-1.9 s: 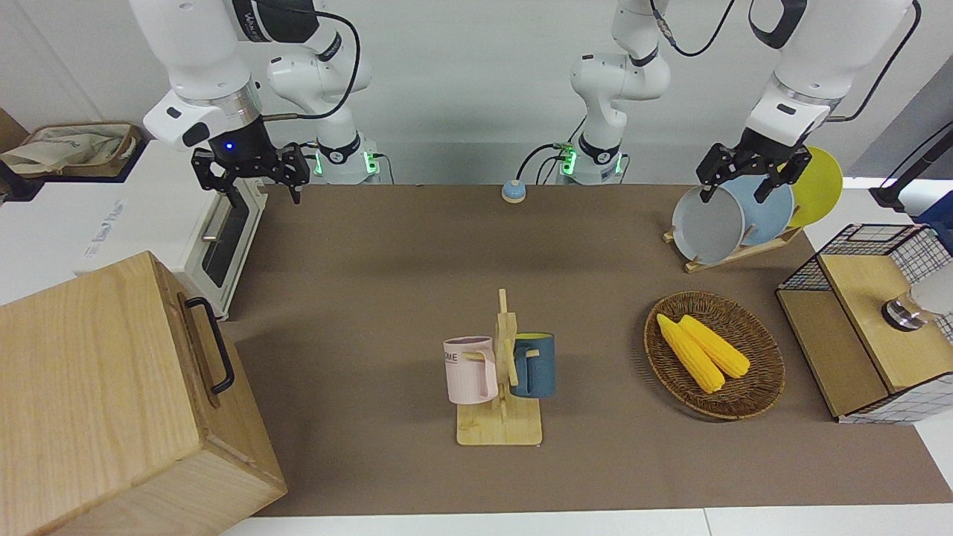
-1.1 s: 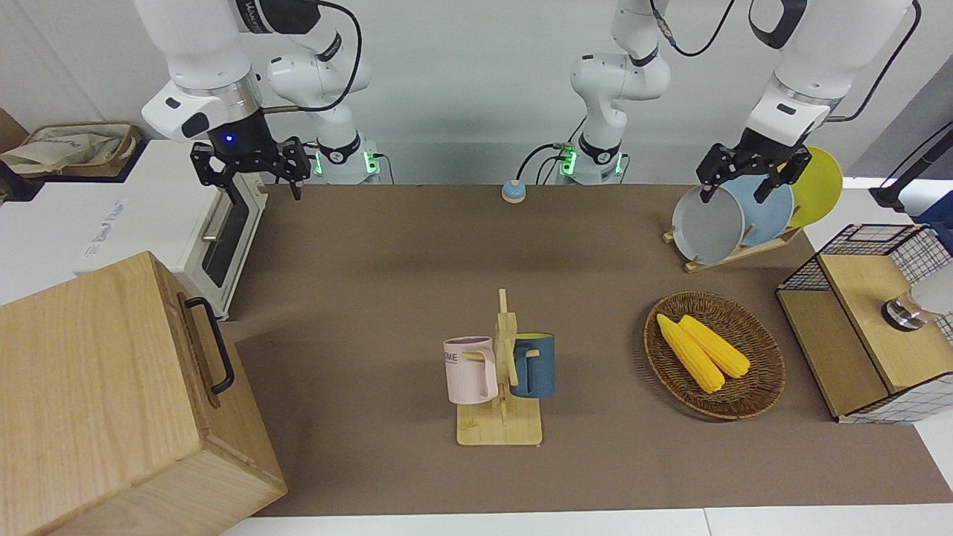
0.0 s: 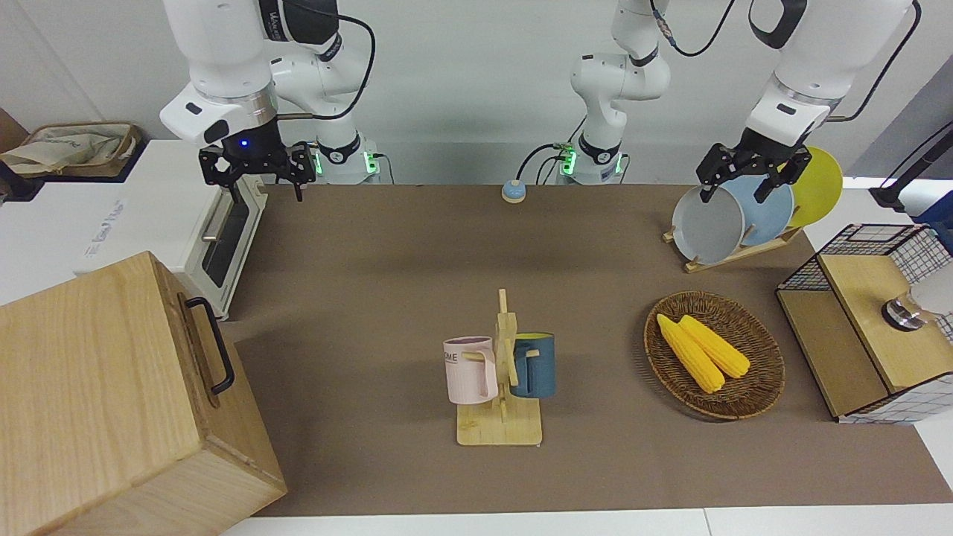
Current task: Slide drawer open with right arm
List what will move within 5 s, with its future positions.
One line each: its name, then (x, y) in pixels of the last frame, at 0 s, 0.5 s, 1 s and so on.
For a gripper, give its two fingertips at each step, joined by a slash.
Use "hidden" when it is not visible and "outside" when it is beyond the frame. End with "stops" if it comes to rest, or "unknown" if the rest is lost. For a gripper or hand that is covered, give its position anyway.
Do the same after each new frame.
robot's right gripper: (240, 199)/(298, 197) (247, 198)/(306, 198) (247, 198)/(306, 204) (249, 218)/(302, 232) (262, 252)/(304, 270) (282, 277)/(308, 301) (270, 297)/(292, 320) (245, 305)/(264, 329) (221, 316)/(243, 340) (195, 328)/(222, 350) (191, 331)/(218, 353)

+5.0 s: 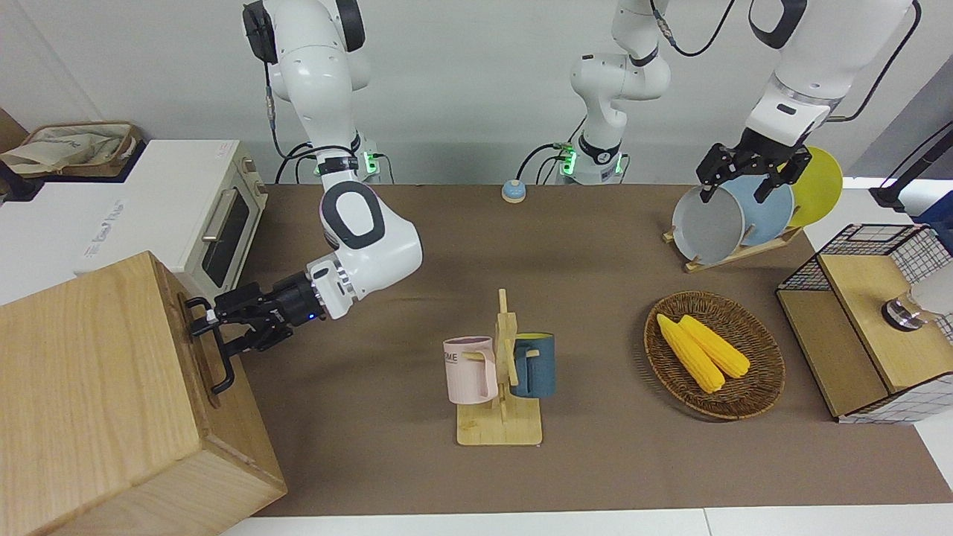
wooden drawer with black handle: (131, 393) (131, 393) (134, 392) (160, 382) (195, 366) (228, 352) (258, 339) (278, 330) stops
small green packet: hidden hidden hidden (182, 354) (199, 346) (234, 330) (267, 315) (289, 304) (294, 302) stops
robot's right gripper: (191, 331)/(218, 353) (196, 344)/(206, 351) (200, 346)/(205, 351) (228, 334)/(232, 338) (272, 315)/(275, 319) (310, 298)/(313, 303) (344, 282)/(346, 288) (364, 273)/(366, 278) (370, 269)/(372, 275) (370, 269)/(372, 274) (374, 261)/(380, 278)

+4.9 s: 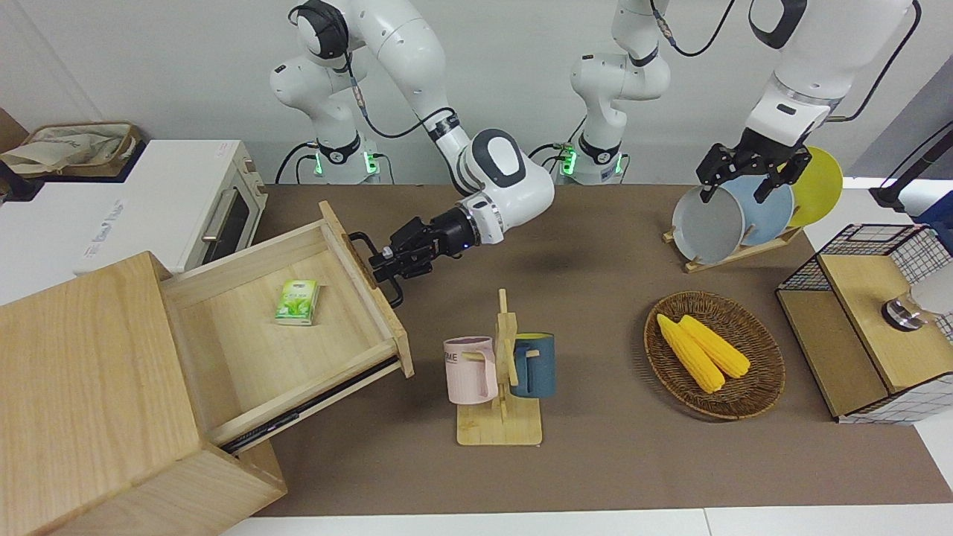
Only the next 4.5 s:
robot's right gripper: (371, 265)/(375, 276) (381, 251)/(390, 280) (384, 251)/(396, 279) (398, 236)/(418, 262) (407, 216)/(439, 236) (368, 202)/(415, 215) (327, 186)/(383, 193) (268, 185)/(326, 187) (228, 189)/(285, 189) (225, 193)/(281, 191)

